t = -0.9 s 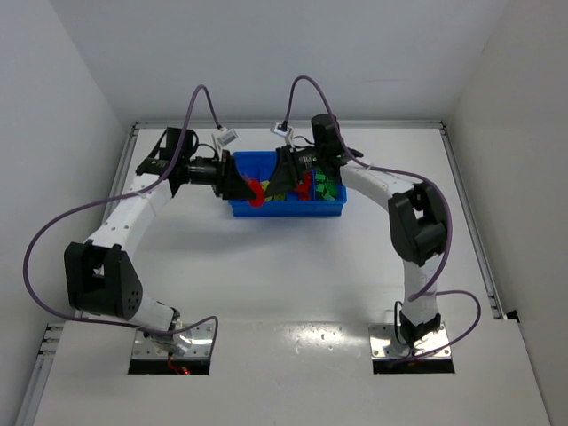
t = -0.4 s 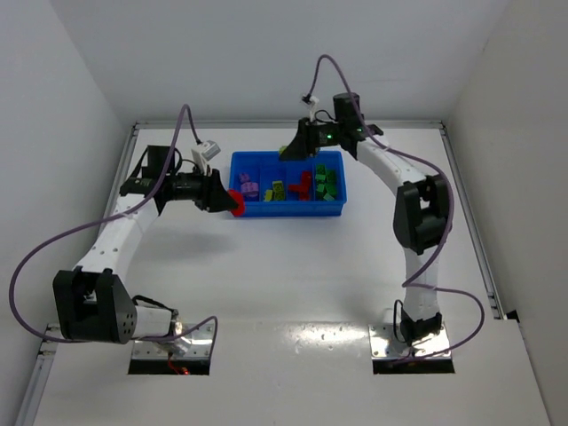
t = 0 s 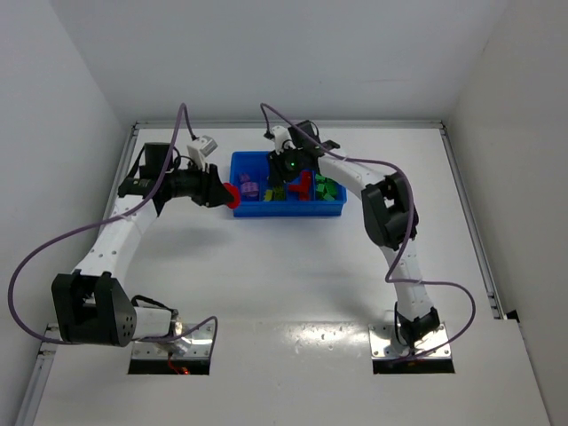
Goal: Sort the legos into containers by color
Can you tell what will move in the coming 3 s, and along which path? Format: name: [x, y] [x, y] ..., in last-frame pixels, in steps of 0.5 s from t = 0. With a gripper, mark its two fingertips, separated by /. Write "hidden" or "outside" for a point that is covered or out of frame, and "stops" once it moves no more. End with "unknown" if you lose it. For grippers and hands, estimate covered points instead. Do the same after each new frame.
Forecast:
rounded red lego: [231, 195] [235, 193] [287, 167] [307, 164] [302, 173] stops
robot's left gripper: [227, 195]/[234, 198] [233, 193]/[240, 196] [282, 167]/[289, 171] [306, 161]/[313, 164] [297, 155]/[318, 164] [199, 150]/[227, 155] [171, 203]/[198, 202]
robot's right gripper: [270, 183]/[275, 179] [265, 184]/[283, 171] [346, 132]/[374, 123] [390, 175]/[420, 173] [389, 178]/[418, 176] [376, 186]/[401, 184] [379, 192]/[404, 190]

